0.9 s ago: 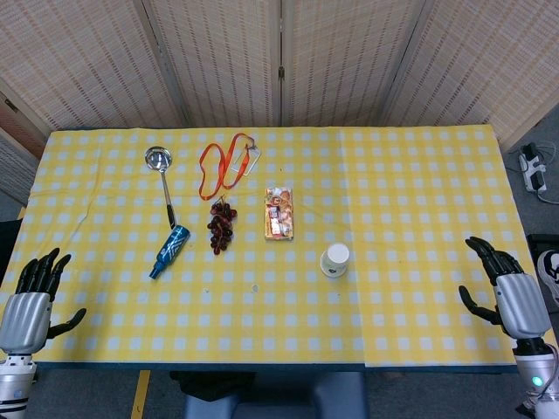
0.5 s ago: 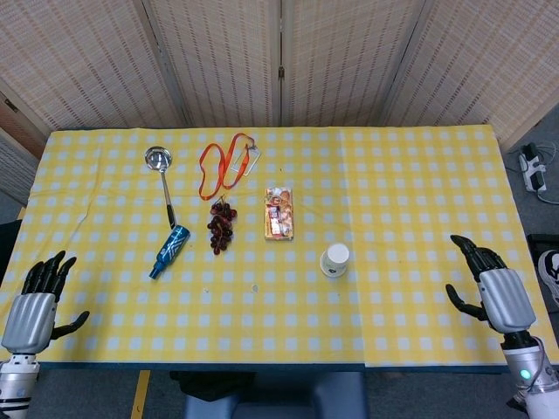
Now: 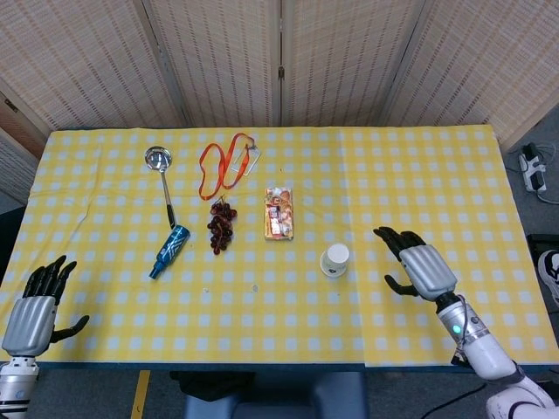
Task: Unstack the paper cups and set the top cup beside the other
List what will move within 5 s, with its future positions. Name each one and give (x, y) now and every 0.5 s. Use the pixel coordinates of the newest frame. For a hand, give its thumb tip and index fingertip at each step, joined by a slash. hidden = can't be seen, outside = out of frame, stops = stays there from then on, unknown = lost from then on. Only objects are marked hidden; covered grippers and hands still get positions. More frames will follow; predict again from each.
white paper cup: (335, 260) (335, 260) (335, 260) (335, 260) (335, 259) (334, 257) (339, 249) (360, 239) (367, 251) (370, 258) (369, 258)
right robot hand: (386, 276)/(374, 230) (355, 268)/(337, 232) (348, 268)/(332, 237) (344, 267)/(329, 241) (342, 265)/(328, 243) (343, 262)/(329, 242) (349, 257)/(336, 234) (371, 249)/(360, 223) (377, 258)/(367, 234) (381, 264)/(370, 237) (381, 264)/(369, 232)

